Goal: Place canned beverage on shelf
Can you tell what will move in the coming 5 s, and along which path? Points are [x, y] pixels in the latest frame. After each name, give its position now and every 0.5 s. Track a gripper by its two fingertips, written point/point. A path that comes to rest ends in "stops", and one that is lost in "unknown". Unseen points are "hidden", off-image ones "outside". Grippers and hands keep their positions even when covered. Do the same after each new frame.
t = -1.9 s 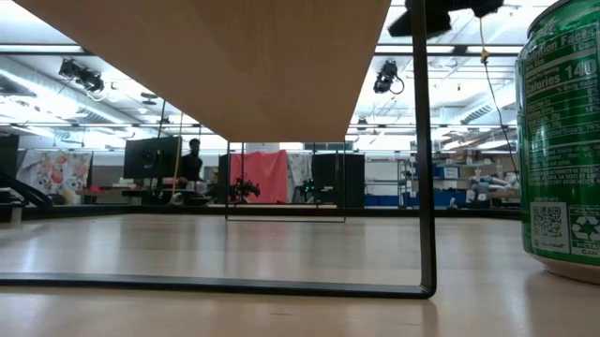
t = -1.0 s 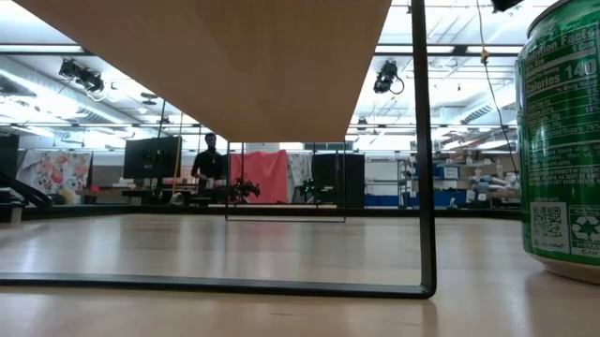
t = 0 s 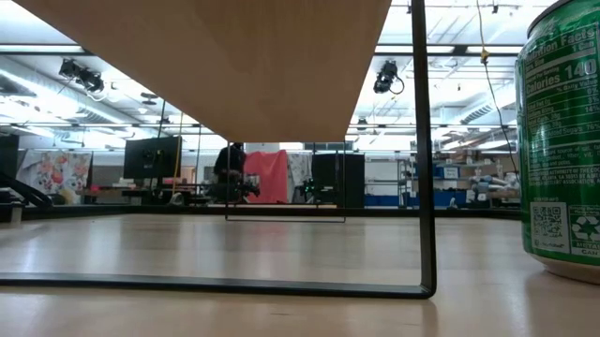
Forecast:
pink and white Spindrift can: hidden hidden [495, 172] [493, 173] [495, 173] [497, 172] [499, 172] [505, 171] [487, 118] [432, 46] hidden
black robot gripper: outside [577, 131]/[598, 117] [497, 157]/[511, 154] [486, 143]/[529, 134] [464, 126]/[559, 118] [451, 116]/[570, 114] [458, 127]/[568, 131] [468, 153]/[555, 155] [449, 115]/[526, 108] outside outside

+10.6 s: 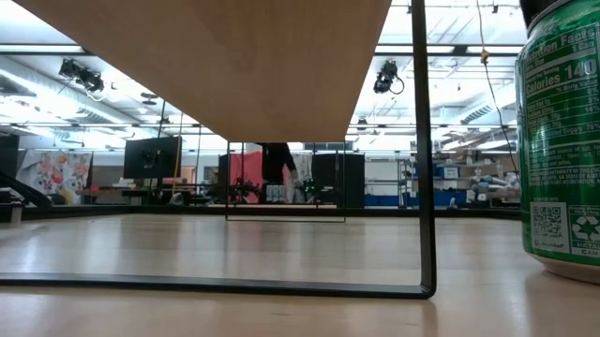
green Sprite can: [577, 140] [577, 140] [577, 140] [559, 129] [536, 114] [501, 141] [466, 165] [439, 171] [431, 172] stops
black robot gripper: outside outside outside outside [520, 84]/[596, 61] [484, 107]/[544, 93] [448, 128]/[490, 122] [432, 134]/[456, 128] [435, 124]/[450, 116] [437, 124]/[447, 113] [449, 148]/[468, 132]

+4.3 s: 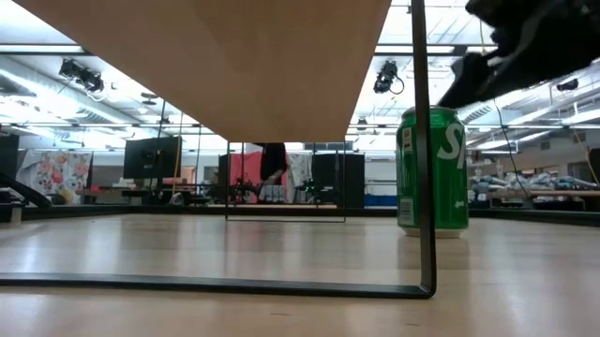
green Sprite can: [431, 172] [428, 172] [427, 172] [427, 172] [427, 172] [443, 169] [448, 168] [451, 168] [457, 165] [457, 165] [463, 162]
black robot gripper: [431, 112]/[438, 105] [445, 140]/[461, 126] [441, 132]/[458, 119] [422, 112]/[450, 98] [411, 114]/[454, 90] [437, 118]/[470, 95] [435, 122]/[478, 98] [447, 137]/[487, 106] [459, 129]/[497, 103] [471, 150]/[517, 136] [472, 154]/[515, 142]

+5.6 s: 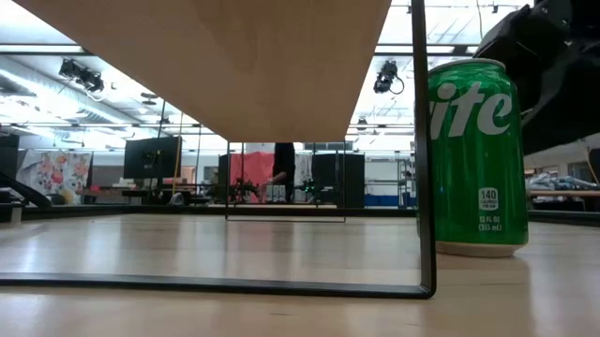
green Sprite can: [471, 158] [471, 158] [470, 157] [469, 154] [467, 154] [463, 154] [458, 135] [449, 78] [436, 178] [458, 203] [464, 203]
black robot gripper: [473, 159]/[514, 150] [479, 160]/[516, 142] [484, 163]/[518, 139] [487, 165]/[527, 145] [480, 149]/[547, 133] [463, 166]/[520, 160] [450, 163]/[496, 160] [447, 101]/[483, 85] [439, 139]/[463, 142] [429, 155]/[458, 149] [417, 152]/[441, 147]

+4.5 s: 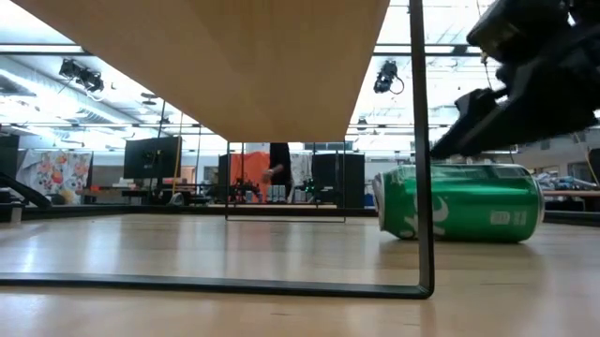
green Sprite can: [458, 203] [464, 203] [477, 202] [490, 200] [498, 192] [484, 155] [479, 105] [478, 52] [483, 24] [484, 7] [493, 1]
black robot gripper: [429, 155]/[458, 149] [417, 152]/[441, 147] [433, 171]/[462, 173] [449, 190]/[483, 198] [460, 197]/[495, 207] [456, 153]/[472, 149] [457, 104]/[463, 86] [462, 49]/[468, 24] outside outside outside

